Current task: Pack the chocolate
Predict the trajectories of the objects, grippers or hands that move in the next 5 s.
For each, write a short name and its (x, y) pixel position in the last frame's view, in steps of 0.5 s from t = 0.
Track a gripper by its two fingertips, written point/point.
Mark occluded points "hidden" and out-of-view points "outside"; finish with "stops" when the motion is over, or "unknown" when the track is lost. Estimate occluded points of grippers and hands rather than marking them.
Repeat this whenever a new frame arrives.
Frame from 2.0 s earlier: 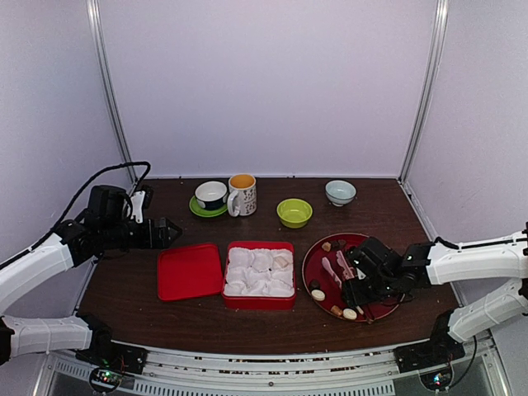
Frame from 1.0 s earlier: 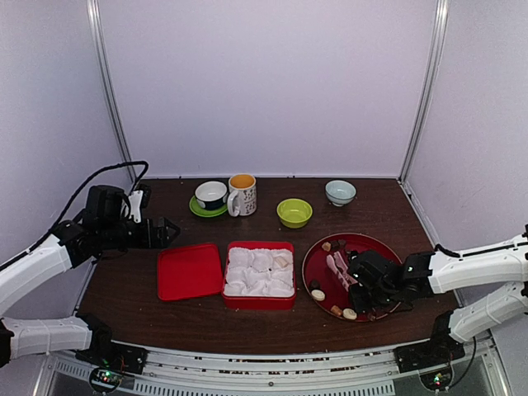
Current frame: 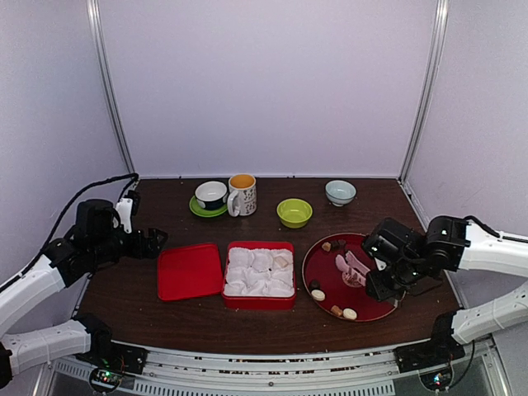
pink-tipped tongs: (366, 277) (396, 280) (416, 285) (413, 292) (410, 295) (408, 295) (405, 296) (403, 296) (392, 281) (355, 267) (308, 257)
robot's left gripper: (139, 231)/(166, 236) (124, 219)/(154, 224) (118, 216)/(148, 221) stops
robot's right gripper: (367, 291)/(378, 287) (400, 294)/(412, 293) (411, 295)/(422, 297) (410, 304)/(422, 305) (409, 304)/(421, 306) (408, 302)/(420, 303) (401, 307)/(414, 308) (400, 308)/(410, 309) (396, 290)/(403, 290) (357, 270)/(362, 270) (305, 267)/(310, 266)

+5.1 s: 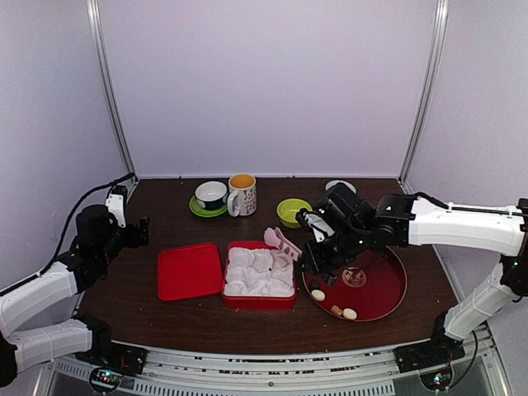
pink-tipped tongs: (298, 255) (289, 259) (286, 260) (294, 251) (314, 245) (333, 255) (348, 270) (355, 273) (349, 265) (346, 260) (345, 259)
robot's left gripper: (117, 215)/(147, 218) (117, 215)/(147, 217) (116, 215)/(146, 217) (93, 218)/(123, 215) (105, 215)/(134, 217) (110, 212)/(138, 215) stops
robot's right gripper: (300, 268)/(304, 266) (289, 275)/(295, 272) (285, 274)/(296, 270) (287, 253)/(297, 248) (312, 257)/(321, 253) (342, 269)/(352, 264) (350, 292)/(360, 287) (357, 285)/(368, 281) (345, 276)/(356, 272) (348, 272)/(358, 268) (344, 270)/(354, 266)

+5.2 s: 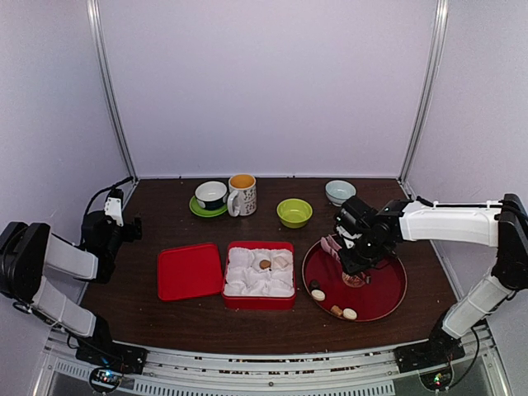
pink-tipped tongs: (345, 258) (330, 251) (314, 242) (329, 248) (338, 257) (329, 267) (315, 272) (319, 280) (331, 281) (327, 273) (318, 266)
small light brown chocolate: (328, 243) (314, 250) (299, 259) stops
dark red round tray: (354, 276) (354, 276) (354, 276) (354, 276) (354, 276) (354, 276) (354, 276) (354, 276) (367, 276) stops
robot's right gripper: (345, 269)/(353, 266) (344, 256)/(351, 253) (314, 254)/(320, 251) (329, 260)/(336, 256) (339, 269)/(346, 265) (329, 277)/(335, 275) (311, 282)/(316, 281) (317, 291)/(323, 289) (332, 291)/(338, 289) (325, 283)/(333, 280) (319, 279)/(330, 275)

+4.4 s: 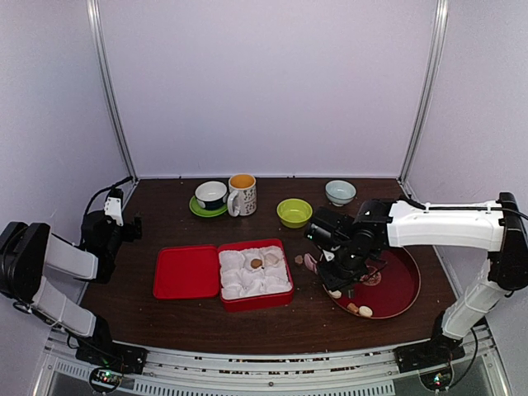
pink-tipped tongs: (328, 275) (319, 266) (314, 267) (315, 269) (314, 264) (298, 255) (260, 259) (255, 262) (246, 265) (232, 266) (234, 271)
robot's right gripper: (328, 286)/(335, 283) (319, 278)/(330, 274) (316, 280)/(328, 275) (316, 283)/(327, 278) (318, 277)/(325, 273) (301, 266)/(308, 262) (263, 272)/(269, 268) (257, 278)/(265, 273) (251, 275)/(258, 270) (226, 271)/(232, 268) (233, 280)/(239, 279)

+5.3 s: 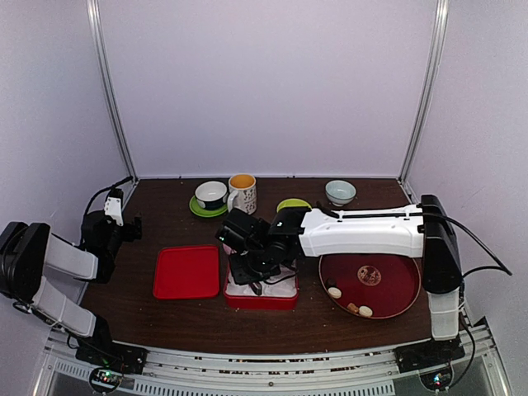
pink-tipped tongs: (242, 267) (271, 258) (299, 249) (341, 265) (344, 279) (341, 291) (341, 288) (356, 271) (367, 263) (362, 271) (358, 276)
red box with white paper cups: (262, 275) (267, 275) (272, 276) stops
robot's right gripper: (243, 273)/(248, 272) (259, 269)/(264, 268) (273, 248)/(277, 246) (344, 266)/(347, 264) (354, 292)/(357, 290) (344, 300)/(347, 298) (340, 302)/(345, 300) (358, 275)/(366, 272) (368, 267)/(380, 265) (363, 265)/(375, 262) (356, 264)/(374, 260)

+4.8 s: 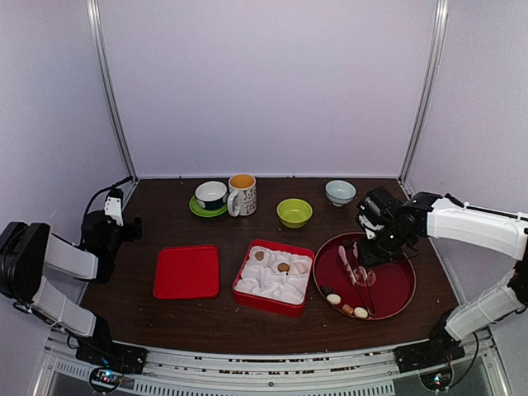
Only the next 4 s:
pink-tipped tongs: (358, 276) (358, 276) (358, 276) (357, 276) (357, 275) (362, 266) (365, 259) stops
robot's right gripper: (360, 261)/(373, 258) (359, 289)/(378, 286) (351, 293)/(368, 290) (352, 293)/(366, 291) (355, 289)/(365, 287) (361, 281)/(369, 279) (364, 269)/(372, 267) stops

